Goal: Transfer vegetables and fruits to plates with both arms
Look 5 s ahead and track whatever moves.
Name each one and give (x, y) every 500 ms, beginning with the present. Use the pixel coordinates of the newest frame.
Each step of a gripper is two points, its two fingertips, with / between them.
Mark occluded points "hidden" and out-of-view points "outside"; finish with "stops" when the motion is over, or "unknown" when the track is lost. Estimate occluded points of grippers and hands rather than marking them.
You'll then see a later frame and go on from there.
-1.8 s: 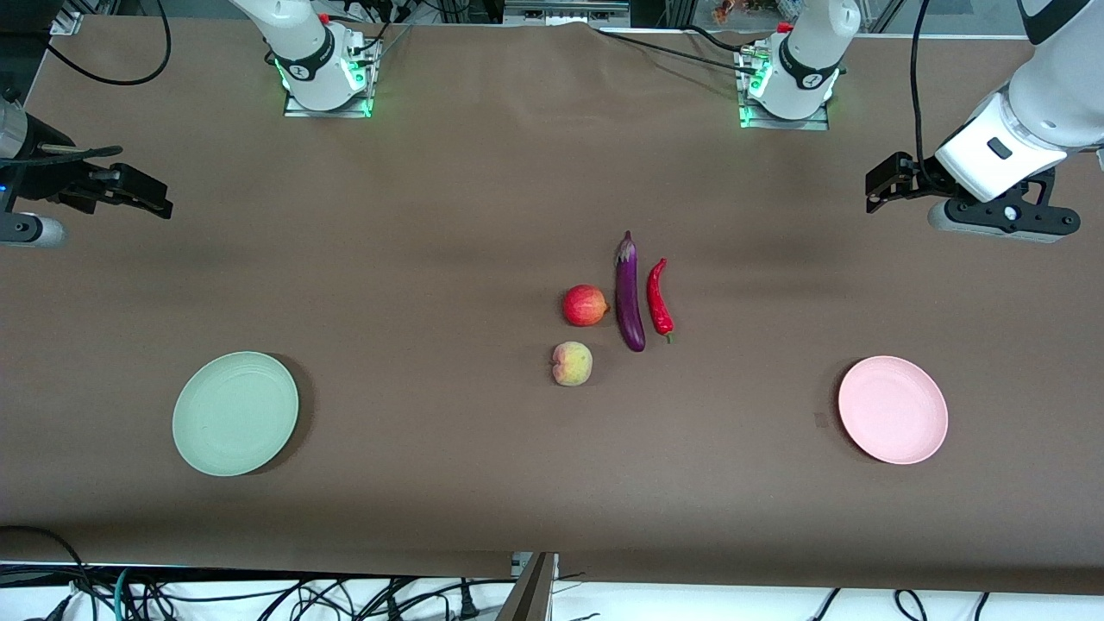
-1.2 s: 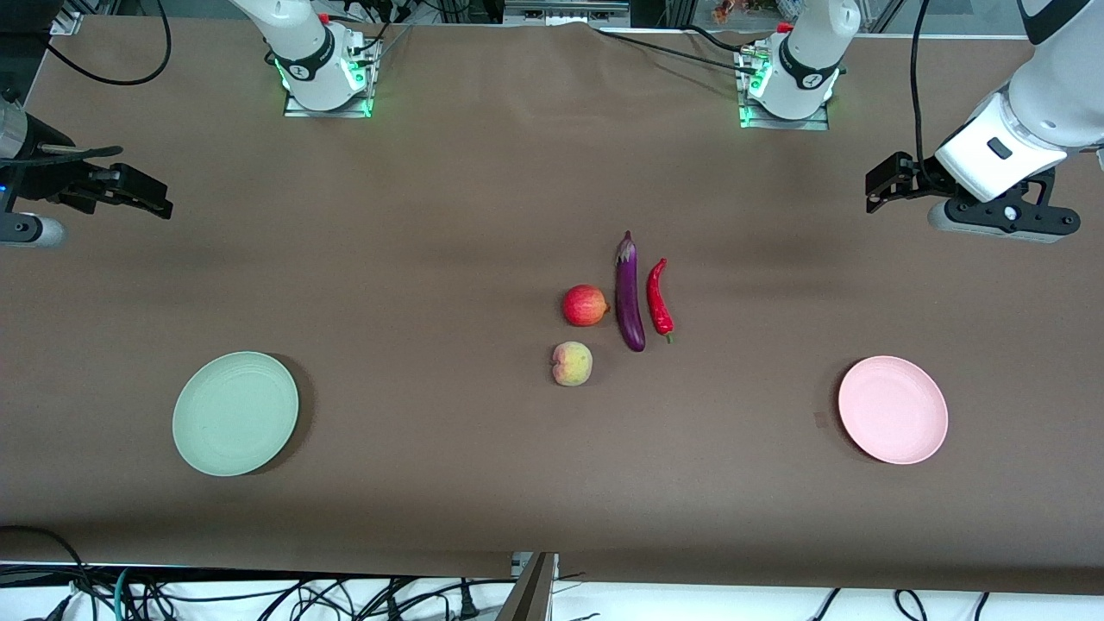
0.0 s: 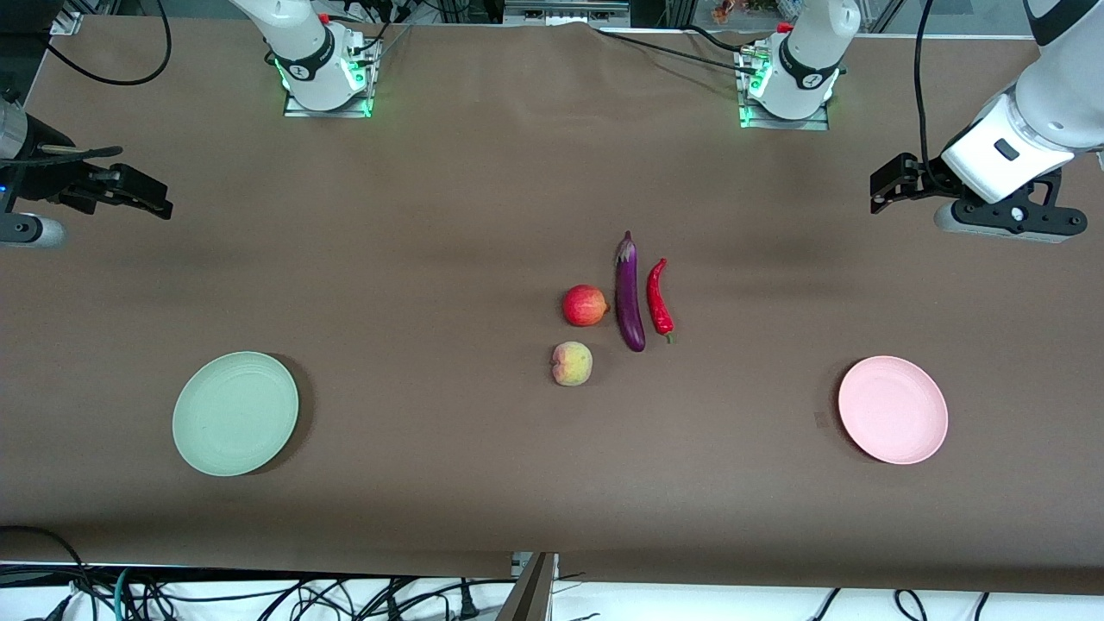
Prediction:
robot's left gripper: (875, 207)/(943, 215) (877, 207)/(945, 215) (875, 206)/(944, 215) (874, 205)/(942, 214) (874, 205)/(942, 213) (859, 202)/(926, 211) (772, 244)/(830, 253) (695, 288)/(746, 292) (652, 308)/(696, 307) (651, 311)/(687, 310) (663, 315)/(675, 314)
robot's right gripper: (95, 208)/(166, 213) (95, 208)/(166, 213) (96, 208)/(166, 213) (96, 208)/(166, 213) (96, 209)/(166, 213) (96, 209)/(166, 214) (95, 210)/(165, 215) (107, 228)/(176, 232) (206, 292)/(268, 288) (310, 342)/(366, 336) (413, 365)/(464, 368)

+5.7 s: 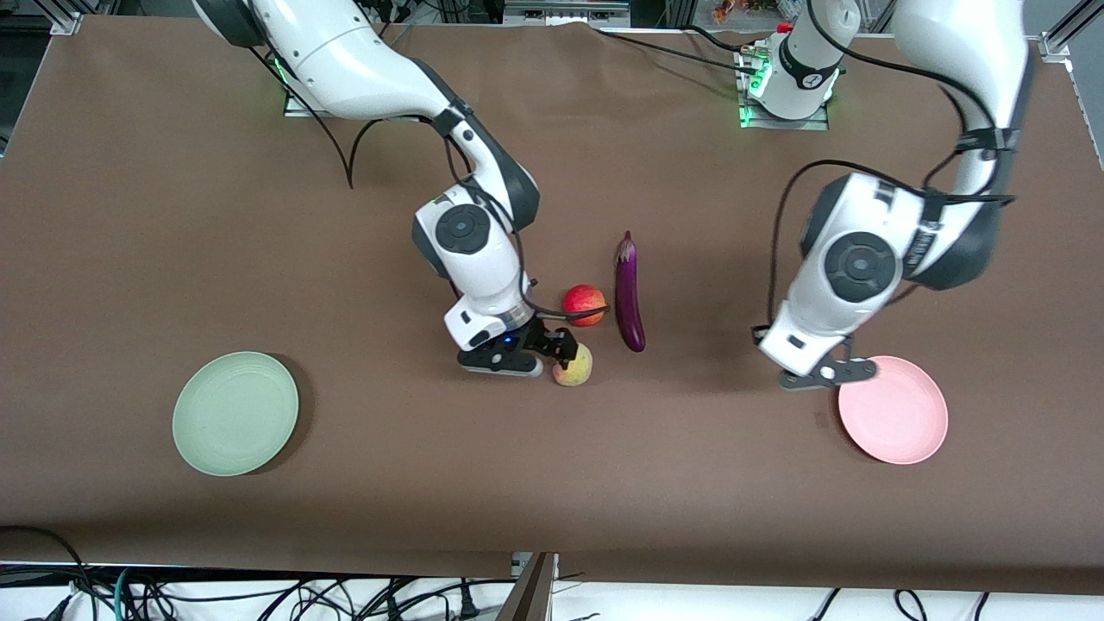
red chili pepper: hidden (887, 370) (902, 403) (903, 411) stops
purple eggplant: (630, 295) (630, 295) (630, 295) (630, 295) (630, 295) (630, 295) (630, 295) (630, 295) (630, 295) (633, 296) (657, 314)
red pomegranate: (585, 305) (585, 305) (585, 305) hidden hidden hidden (528, 312) (383, 355) (266, 369) (243, 394) (246, 403)
robot's left gripper: (782, 346)/(799, 344) (889, 395)/(906, 394) (899, 425)/(915, 424) (899, 430)/(940, 425) (870, 407)/(924, 402) (808, 354)/(861, 354) (747, 311)/(799, 314) (638, 281)/(685, 284) (615, 283)/(659, 286) (619, 295)/(643, 295) (638, 311)/(655, 310)
robot's right gripper: (516, 361)/(563, 366) (553, 332)/(600, 334) (552, 323)/(598, 325) (558, 313)/(604, 314) (560, 308)/(605, 309) (564, 308)/(603, 308) (506, 314)/(548, 316) (353, 361)/(398, 356) (235, 378)/(275, 364) (217, 399)/(257, 383) (216, 414)/(261, 394)

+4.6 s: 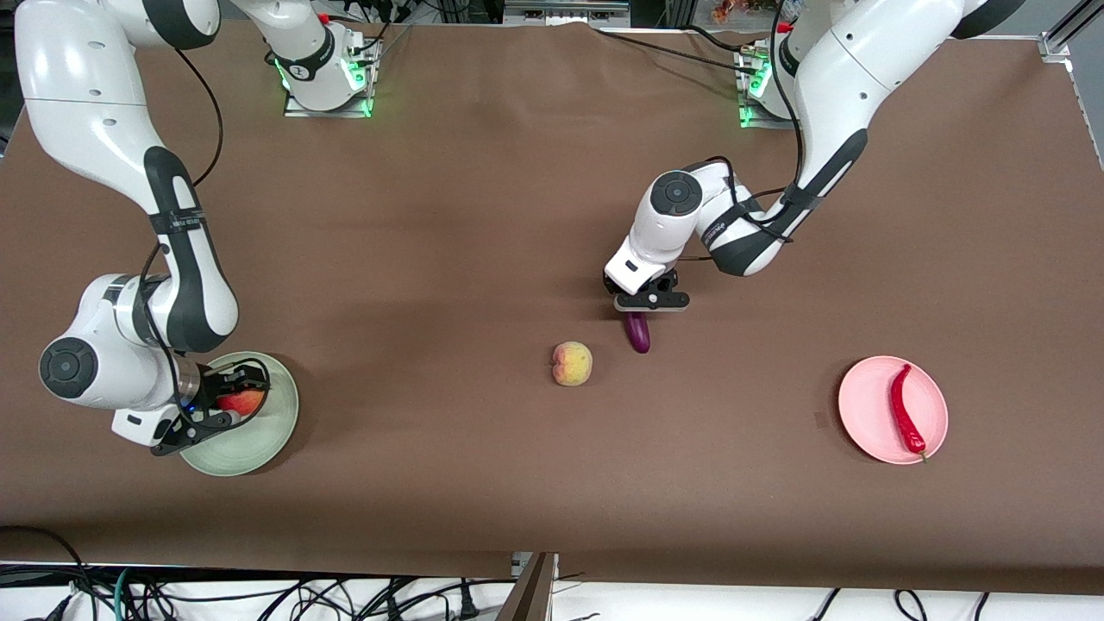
purple eggplant: (633, 297) (661, 317) (768, 344) (878, 372) (900, 400) (893, 404) (888, 404) stops
yellow-pink peach: (571, 364) (571, 364) (571, 364) (571, 364) (571, 364) (571, 364) (570, 365) (568, 367) (511, 374) (391, 387) (277, 396)
robot's left gripper: (621, 296)/(640, 296) (649, 317)/(666, 316) (731, 335)/(751, 332) (866, 373)/(888, 373) (892, 405)/(913, 406) (878, 405)/(899, 406) (868, 405)/(921, 408) (862, 390)/(917, 390) (873, 347)/(935, 346) (919, 285)/(986, 286) (911, 233)/(984, 234)
robot's right gripper: (217, 403)/(257, 386) (220, 416)/(266, 395) (275, 413)/(321, 393) (435, 375)/(484, 375) (506, 372)/(553, 372) (539, 363)/(586, 363) (544, 360)/(590, 359) (552, 363)/(586, 362) (527, 376)/(562, 377) (380, 397)/(418, 392) (242, 401)/(276, 384)

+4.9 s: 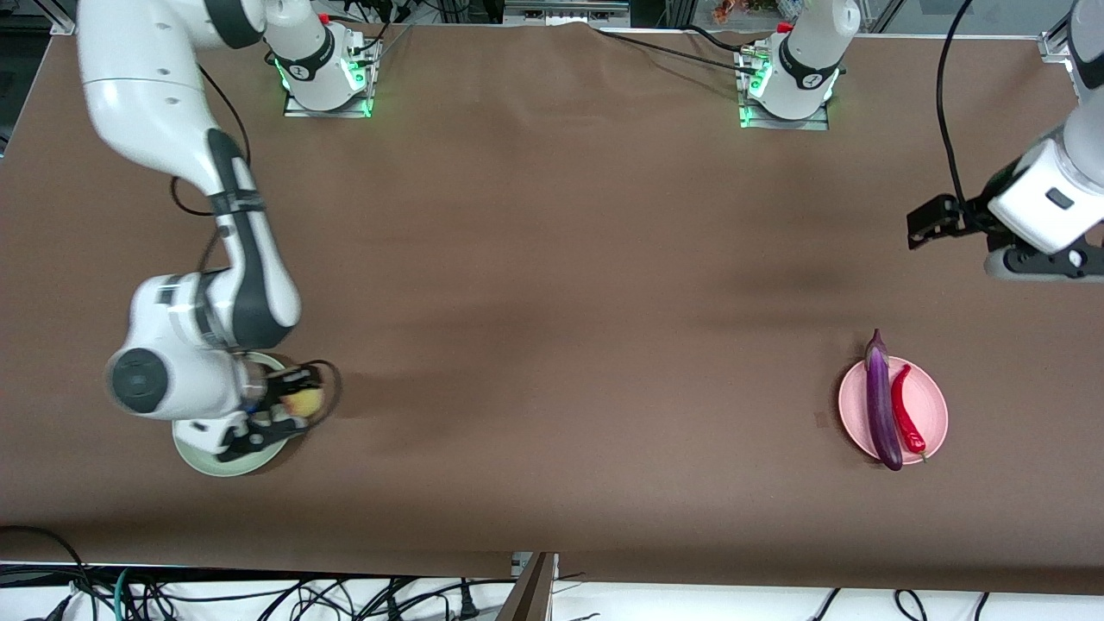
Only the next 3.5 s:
yellow-pink peach: (302, 397) (217, 396) (227, 403) (245, 410) (250, 406) (264, 400) stops
robot's left gripper: (912, 241)/(985, 242) (911, 227)/(981, 227) (902, 226)/(970, 227) (899, 225)/(968, 226) (899, 224)/(967, 226) (892, 214)/(961, 217) stops
robot's right gripper: (273, 399)/(308, 384) (193, 401)/(226, 381) (209, 409)/(241, 389) (224, 422)/(258, 402) (193, 407)/(240, 381) (169, 340)/(226, 323) (127, 255)/(195, 244) (55, 197)/(128, 192)

